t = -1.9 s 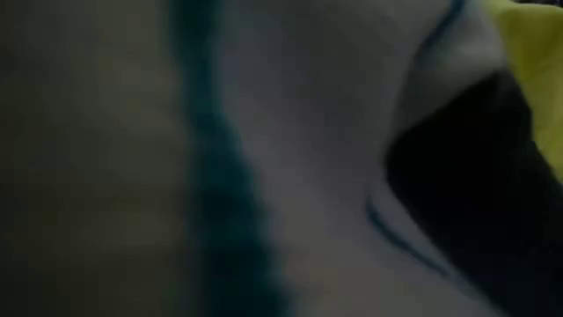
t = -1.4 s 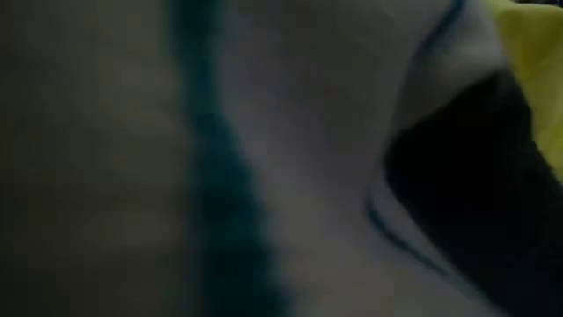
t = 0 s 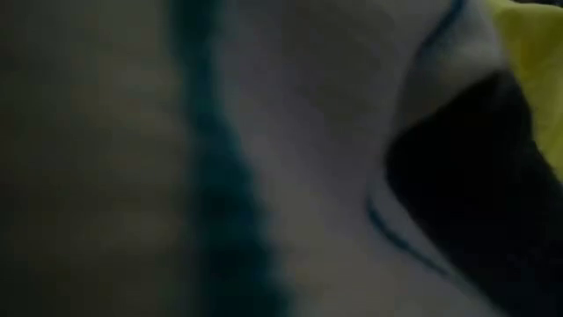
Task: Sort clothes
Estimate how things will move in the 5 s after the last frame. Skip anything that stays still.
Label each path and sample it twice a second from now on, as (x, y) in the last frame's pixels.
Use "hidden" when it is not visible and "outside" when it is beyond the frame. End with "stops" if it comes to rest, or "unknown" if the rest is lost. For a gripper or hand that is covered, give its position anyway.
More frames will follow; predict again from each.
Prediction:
white striped towel: (233, 158) (233, 158) (233, 158) (233, 158) (233, 158) (228, 160) (221, 161) (213, 163) stops
dark sock: (488, 194) (488, 194) (488, 194) (488, 194) (488, 194) (483, 204) (475, 221) (467, 238) stops

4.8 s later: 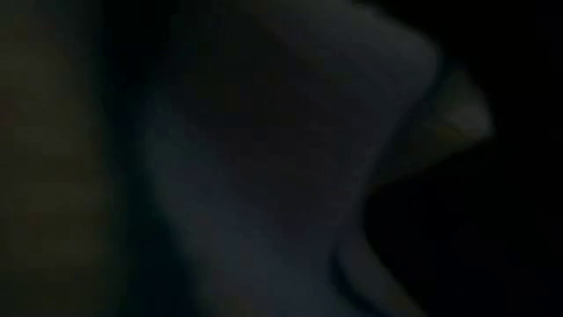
dark sock: (469, 241) (469, 241) (469, 241) (469, 241) (469, 241) (469, 241) (469, 241) (469, 240) (469, 234) (468, 229) (468, 229)

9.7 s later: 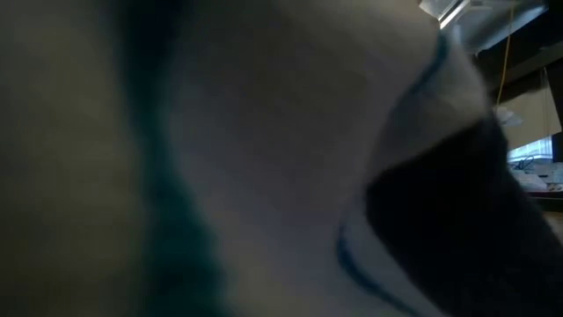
dark sock: (468, 229) (468, 229) (468, 229) (468, 229) (468, 229) (468, 229) (468, 229) (467, 225) (467, 217) (468, 211) (468, 211)

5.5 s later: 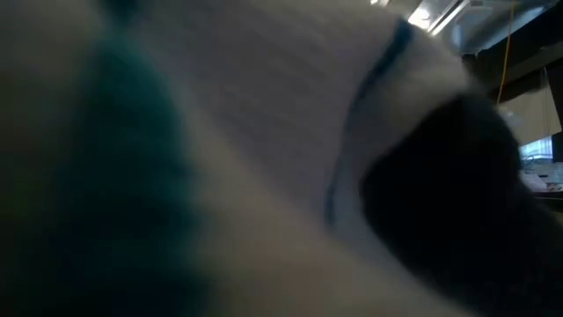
white striped towel: (209, 158) (208, 159) (206, 160) (211, 175) (220, 160) hidden hidden hidden hidden hidden hidden
pale pink cloth: hidden hidden hidden hidden hidden (154, 40) (242, 18) (304, 14) (309, 32) (312, 43) (312, 44)

